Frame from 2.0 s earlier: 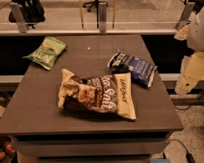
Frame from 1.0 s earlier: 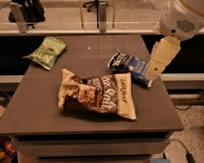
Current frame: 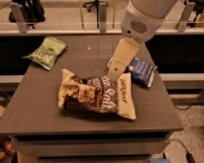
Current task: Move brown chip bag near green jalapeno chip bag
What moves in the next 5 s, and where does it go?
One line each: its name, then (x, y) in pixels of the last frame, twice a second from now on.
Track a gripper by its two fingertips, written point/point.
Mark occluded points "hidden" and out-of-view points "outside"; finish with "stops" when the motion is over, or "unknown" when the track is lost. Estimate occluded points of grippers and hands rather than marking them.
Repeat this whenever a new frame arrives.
robot gripper: (112, 78)/(124, 32) (95, 83)/(109, 37) (94, 83)/(107, 36) (89, 90)/(99, 42) (88, 97)/(95, 49) (90, 104)/(94, 55) (93, 108)/(95, 60) (93, 105)/(95, 70) (95, 102)/(96, 79) (96, 99)/(97, 85) (98, 95)/(99, 84)

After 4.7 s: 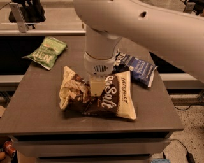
brown chip bag: (98, 94) (99, 91) (100, 82) (100, 71) (98, 57) (90, 46) (79, 36) (74, 35) (68, 36) (63, 38) (60, 40)
robot gripper: (96, 99)/(98, 86) (99, 92)/(100, 83) (100, 82)/(101, 74) (101, 70)/(102, 62) (99, 56)/(100, 49) (91, 44)/(91, 38) (79, 35)/(80, 29) (75, 34)/(76, 28) (68, 35)/(69, 30) (63, 37)/(64, 32) (61, 39)/(62, 34)

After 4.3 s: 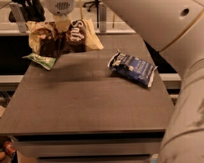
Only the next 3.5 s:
brown chip bag: (64, 38) (61, 39) (58, 41) (57, 44) (60, 51) (62, 58) (63, 60) (63, 60)
robot gripper: (64, 37)/(65, 32) (62, 38)/(63, 33) (60, 40)/(60, 35) (59, 42)/(59, 36) (61, 45)/(61, 36) (63, 47)/(62, 36) (65, 51)/(63, 31) (68, 53)/(64, 26)

